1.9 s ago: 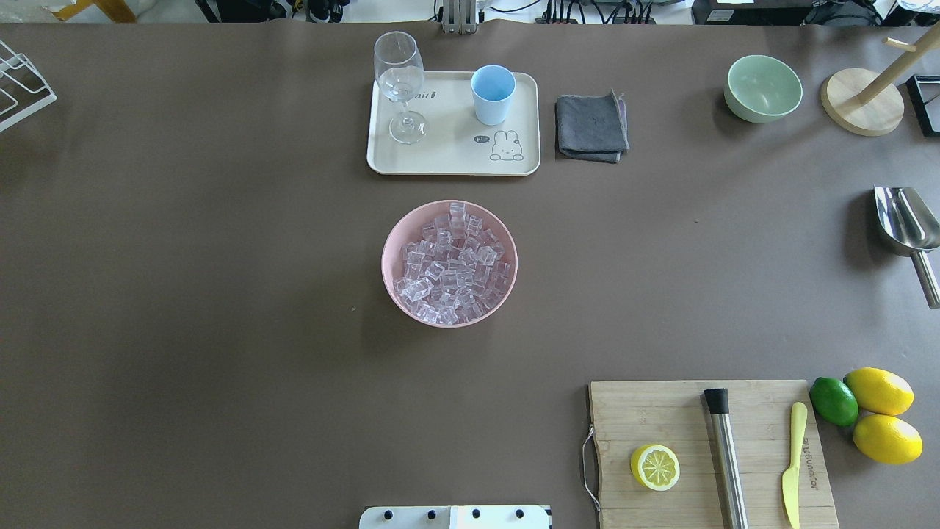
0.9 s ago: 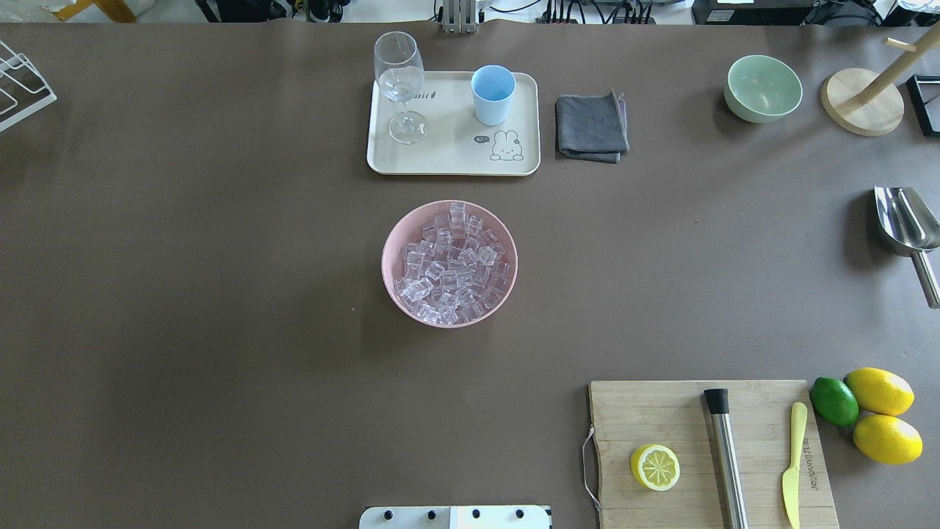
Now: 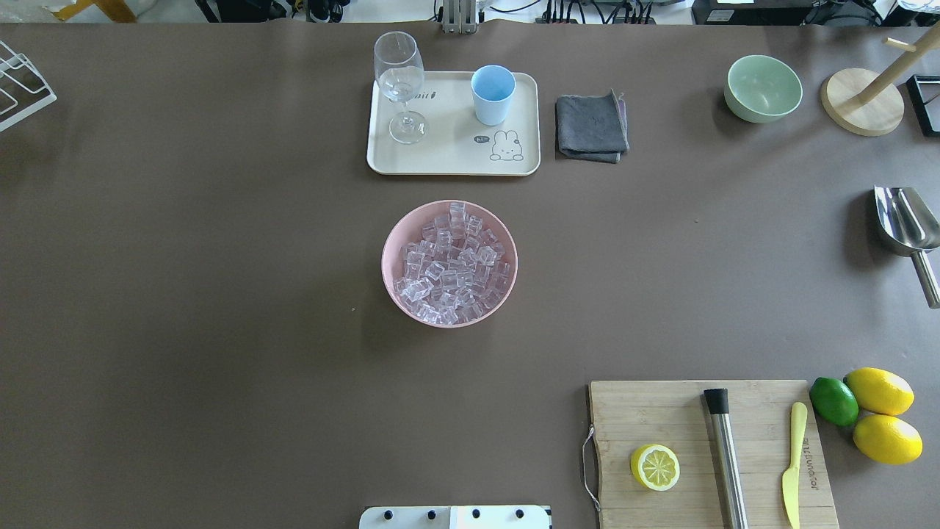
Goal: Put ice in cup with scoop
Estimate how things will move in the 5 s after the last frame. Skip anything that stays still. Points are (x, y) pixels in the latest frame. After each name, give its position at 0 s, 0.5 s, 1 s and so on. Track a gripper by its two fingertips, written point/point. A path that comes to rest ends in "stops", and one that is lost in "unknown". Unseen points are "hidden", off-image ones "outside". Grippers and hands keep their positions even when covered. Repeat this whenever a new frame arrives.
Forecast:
metal ice scoop: (911, 234) (911, 234) (911, 234) (911, 234) (911, 234) (911, 234) (909, 233) (898, 225) (887, 217) (867, 160) (810, 150)
robot's left gripper: outside outside outside (0, 194)/(40, 224) (41, 210)/(75, 243) (132, 224)/(152, 266) (190, 240)/(199, 288) (238, 249)/(240, 300) (283, 281)/(280, 332) (308, 279)/(304, 331) (325, 271)/(323, 324)
robot's right gripper: outside outside outside outside (917, 269)/outside (902, 277)/outside (901, 284)/(930, 290) (909, 293)/(921, 295) (902, 275)/(913, 274) (897, 210)/(908, 208) (891, 204)/(902, 198)

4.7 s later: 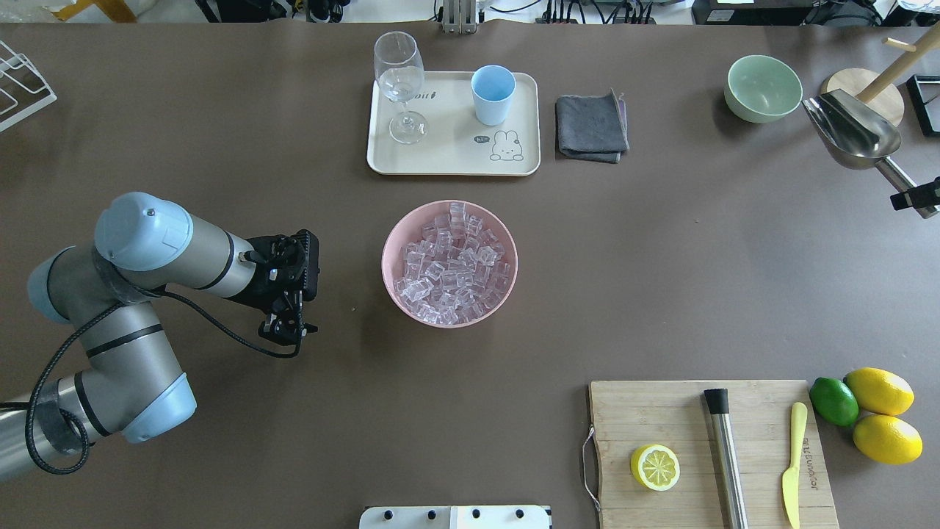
metal ice scoop: (861, 141) (784, 154) (708, 166) (656, 175) hidden hidden (566, 255) (537, 267) (524, 266) hidden hidden
robot's left gripper: (316, 274)/(313, 327) (328, 270)/(327, 323) (338, 270)/(337, 323) (344, 277)/(342, 331) (358, 273)/(356, 326) (385, 259)/(385, 312) (380, 252)/(380, 305) (376, 248)/(376, 301) (374, 252)/(380, 303) (382, 260)/(388, 311) (386, 264)/(391, 315)
robot's right gripper: (893, 204)/(904, 201) (875, 200)/(885, 193) (781, 188)/(790, 177) (718, 226)/(724, 212) (670, 235)/(673, 219) (627, 244)/(629, 227) (604, 245)/(606, 228) (575, 253)/(576, 238) (562, 251)/(562, 236) (543, 251)/(544, 236) (556, 260)/(558, 245)

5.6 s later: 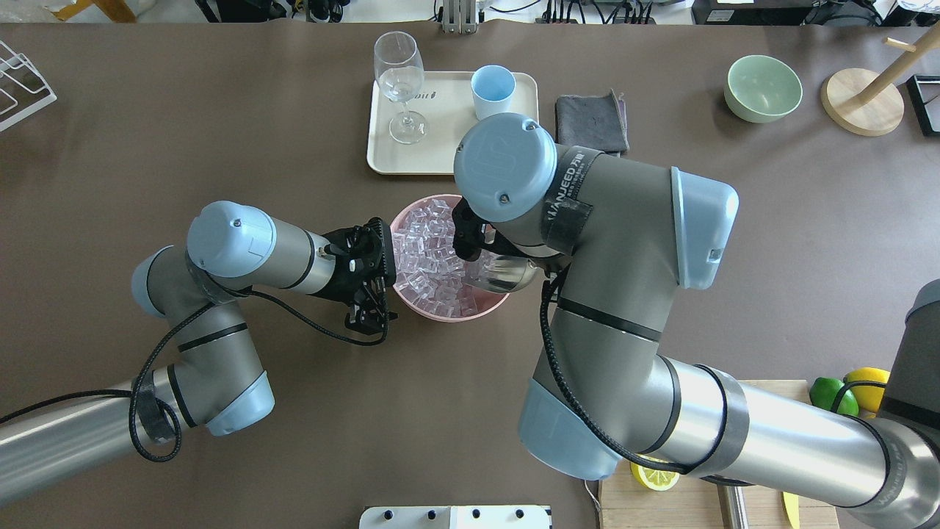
metal ice scoop: (511, 270) (508, 271) (509, 261) (513, 243) (511, 237) (508, 236) (505, 234) (509, 219) (529, 190) (550, 160) (568, 100)
clear ice cube: (435, 213) (438, 211) (435, 208) (429, 204) (425, 202) (423, 201) (413, 205) (395, 212) (380, 220) (366, 227) hidden
small cluster of clear ice cubes: (468, 266) (465, 263) (465, 253) (470, 236) (469, 229) (467, 228) (463, 226) (467, 211) (489, 179) (511, 147) (529, 87)
robot's right gripper: (573, 272)/(575, 258) (574, 278)/(576, 265) (575, 276)/(578, 262) (577, 267)/(582, 254) (576, 266)/(580, 254) (570, 268)/(575, 256) (566, 272)/(571, 259) (569, 266)/(574, 254) (571, 265)/(576, 254) (603, 226)/(610, 216) (625, 144)/(634, 136)

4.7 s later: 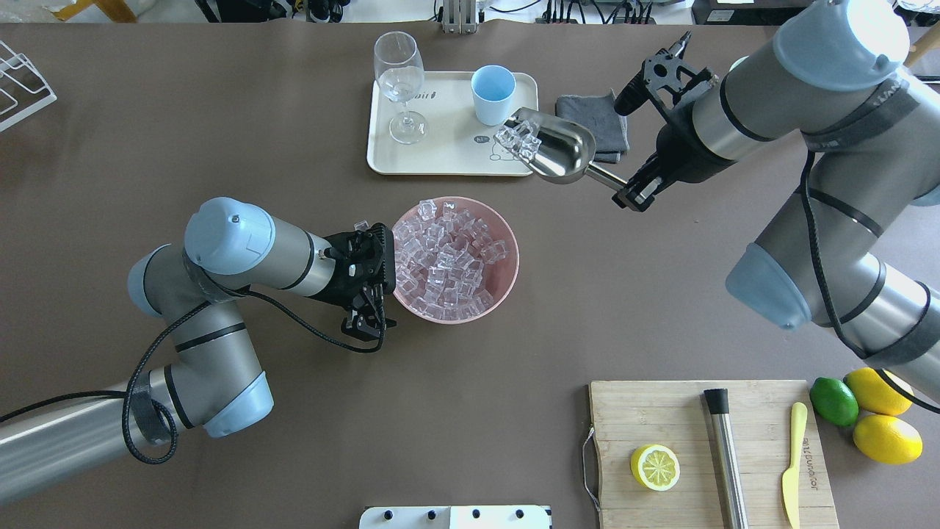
metal ice scoop: (557, 150) (573, 75) (560, 67) (559, 70) (559, 74) (561, 78) (616, 85) (721, 116) (812, 167) (854, 204) (866, 219)
small cluster of clear ice cubes: (519, 137) (535, 62) (525, 60) hidden hidden hidden hidden hidden hidden hidden hidden
robot's left gripper: (389, 270)/(390, 322) (376, 264)/(374, 320) (356, 253)/(353, 311) (310, 236)/(312, 294) (251, 212)/(275, 260) (134, 165)/(174, 198) outside/(11, 140) outside outside outside outside
robot's right gripper: (617, 201)/(625, 192) (617, 122)/(626, 114) (600, 104)/(609, 96) (600, 105)/(608, 97) (610, 104)/(617, 95) (616, 101)/(623, 92) (659, 119)/(668, 110) (754, 162)/(767, 158) (829, 226)/(842, 226) (866, 264)/(879, 264) (876, 275)/(888, 276)

